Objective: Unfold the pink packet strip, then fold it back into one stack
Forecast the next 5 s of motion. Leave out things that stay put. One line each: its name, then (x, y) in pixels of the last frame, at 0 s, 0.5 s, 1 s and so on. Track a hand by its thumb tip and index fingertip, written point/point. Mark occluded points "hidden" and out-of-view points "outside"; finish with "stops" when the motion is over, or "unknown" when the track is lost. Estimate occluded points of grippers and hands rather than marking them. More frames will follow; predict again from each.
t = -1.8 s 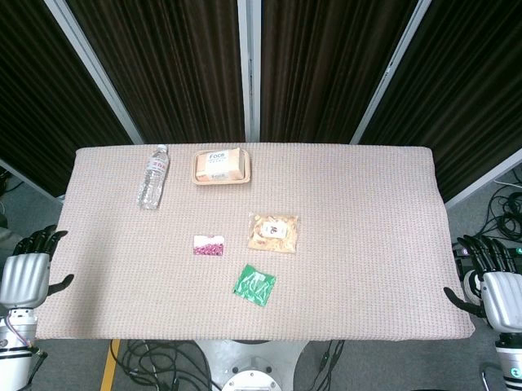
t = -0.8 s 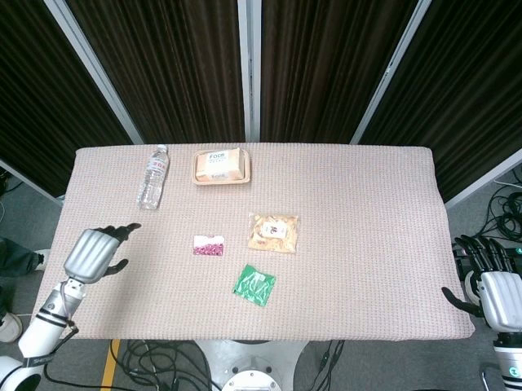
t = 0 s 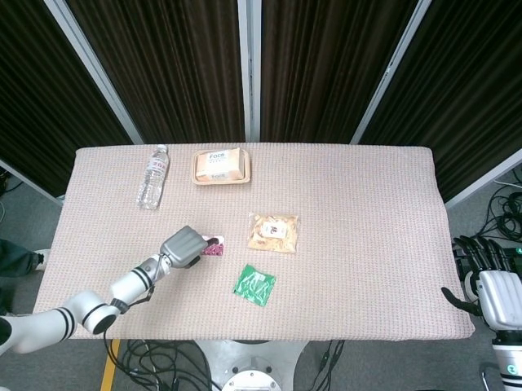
pink patterned packet: (208, 245) (205, 245) (192, 244) (188, 244) (184, 244) (168, 245) (161, 247) (152, 248) (145, 249) stops
pink patterned packet: hidden (208, 245) (205, 245) (203, 245) (195, 247) (180, 248) (175, 249) stops
left robot hand: (199, 257)/(218, 241) (193, 260)/(210, 244) (166, 261)/(183, 244) (185, 257)/(201, 240) (187, 261)/(204, 246) (170, 264)/(187, 248) (163, 262)/(179, 244) (150, 265)/(166, 246) (140, 265)/(155, 247) (146, 259)/(161, 237) (179, 256)/(192, 232)
right robot hand: (443, 288)/(454, 238) (444, 289)/(456, 239) (444, 289)/(456, 239) (447, 290)/(460, 240) stops

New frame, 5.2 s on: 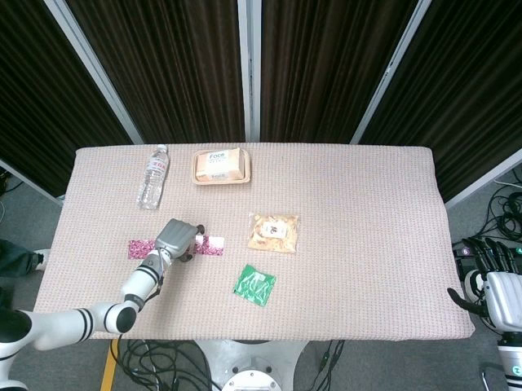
pink patterned packet: (209, 246) (209, 246) (209, 246) (209, 246) (208, 246) (185, 236) (150, 246) (143, 248) stops
left robot hand: (191, 257)/(202, 231) (197, 256)/(209, 231) (199, 256)/(210, 232) (200, 257)/(210, 234) (198, 256)/(208, 234) (175, 246)/(184, 223) (139, 258)/(145, 235) (131, 261)/(138, 237) (131, 261)/(138, 237) (135, 261)/(141, 235) (145, 262)/(153, 234)

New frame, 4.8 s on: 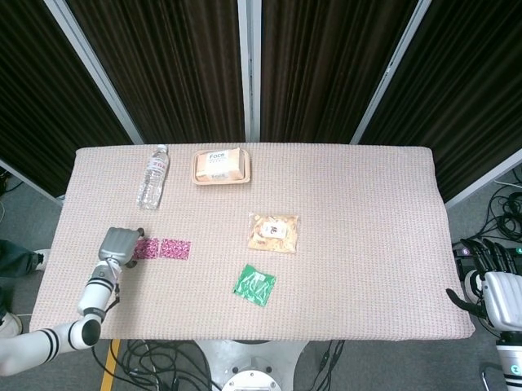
pink patterned packet: (175, 249) (175, 249) (175, 249) (175, 249) (174, 249) (174, 246) (164, 242) (144, 248) stops
left robot hand: (135, 262)/(143, 234) (160, 261)/(168, 233) (170, 260)/(178, 235) (170, 260)/(177, 237) (169, 260)/(177, 238) (168, 256)/(176, 234) (158, 252)/(163, 230) (136, 260)/(141, 236) (138, 260)/(142, 237) (139, 261)/(144, 235) (129, 244)/(130, 210)

